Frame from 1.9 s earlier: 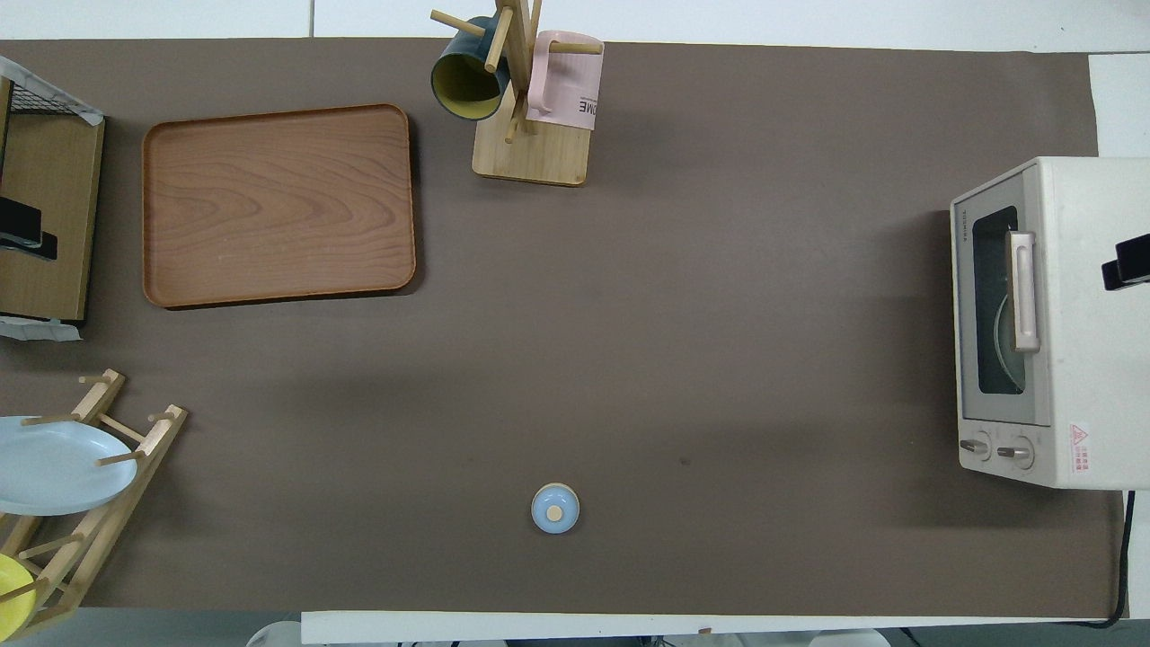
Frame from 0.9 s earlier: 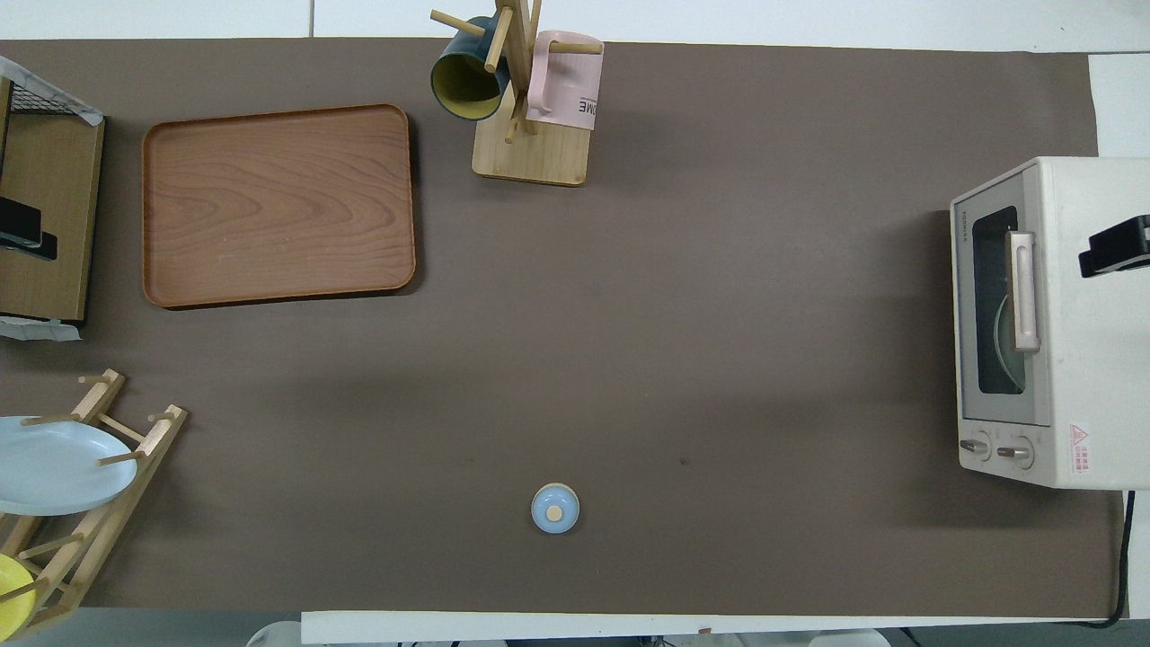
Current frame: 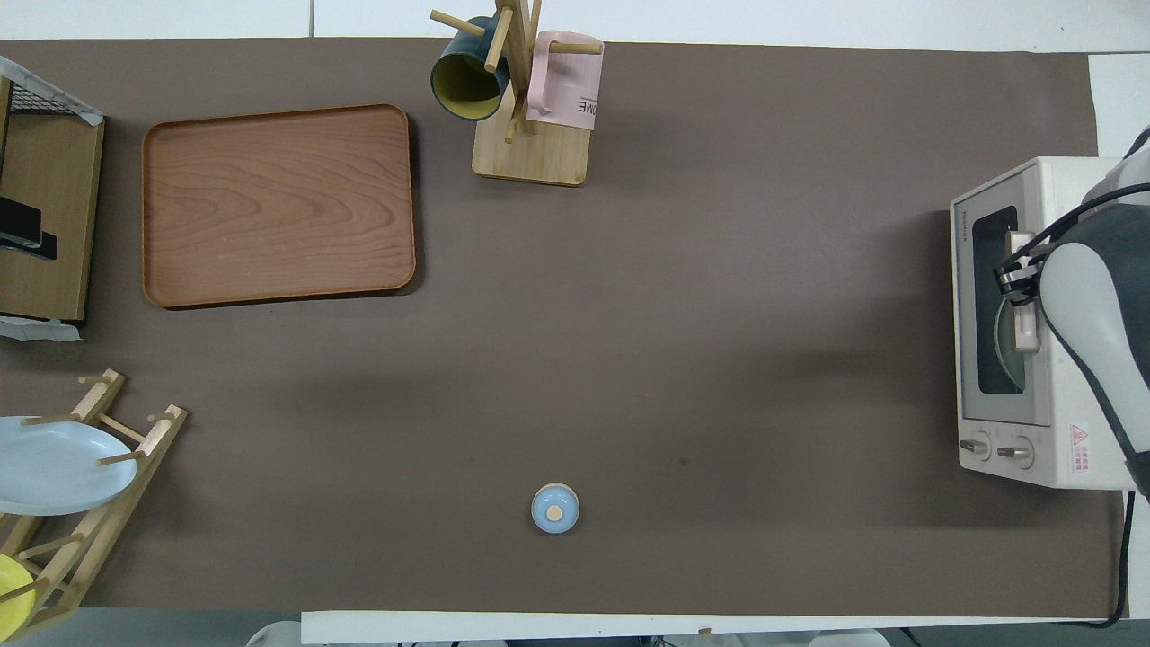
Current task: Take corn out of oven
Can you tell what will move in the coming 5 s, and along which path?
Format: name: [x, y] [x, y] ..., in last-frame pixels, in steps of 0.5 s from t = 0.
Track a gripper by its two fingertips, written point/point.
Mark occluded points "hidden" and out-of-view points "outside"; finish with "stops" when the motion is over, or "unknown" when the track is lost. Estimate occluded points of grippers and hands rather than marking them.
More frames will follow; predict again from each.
toaster oven door: [999, 298] [983, 298] [965, 299] [909, 306] [902, 309] stops
pale green plate: [1046, 329] hidden hidden [1016, 336] [1006, 336] [1005, 336] [991, 336] hidden hidden [803, 295] [632, 299]
yellow corn cob: hidden hidden hidden [1012, 345] [995, 341] [995, 341] hidden hidden hidden [812, 291] [640, 295]
robot's right gripper: [1019, 298]/[1018, 298] [1030, 302]/[1029, 303] [957, 291]/[956, 292] [845, 279]/[844, 279] [830, 278]/[829, 278] [821, 260]/[798, 262] [920, 306]/[886, 308] [946, 328]/[908, 328] [923, 333]/[920, 333] [799, 294]/[797, 294] [547, 296]/[545, 296]

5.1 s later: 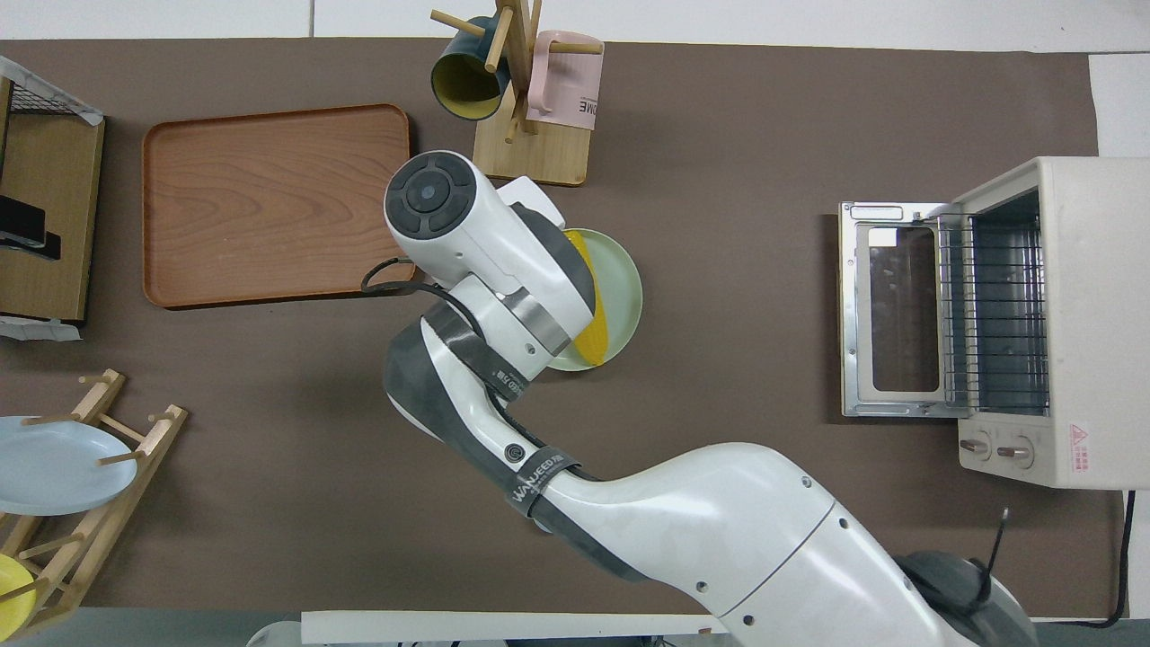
toaster oven door: [900, 309] [900, 309] [900, 309] [900, 309] [900, 309] [907, 307] [917, 304] [947, 301] [984, 299] [999, 298] [999, 298]
pale green plate: [575, 300] [548, 307] stops
yellow corn cob: [582, 297] [544, 307] [544, 307] [544, 307] [544, 307] [448, 265] [325, 212] [271, 195] stops
robot's left gripper: [44, 247]/outside [38, 252]/outside [255, 259]/[172, 279] [535, 302]/[471, 323] [557, 294]/[510, 309] [535, 275]/[500, 288] [335, 195]/[298, 205] [282, 176]/[246, 182] [291, 177]/[246, 185] [248, 187]/[175, 200] [69, 238]/outside
robot's right gripper: [514, 298]/[512, 298] [501, 290]/[465, 284] [695, 257]/[622, 250] [795, 308]/[777, 309] [818, 314]/[817, 315] [833, 315]/[833, 316] [852, 312]/[851, 312] [965, 299]/[964, 299] [1022, 286]/[1001, 296] outside/[1049, 256] outside/[1128, 269]

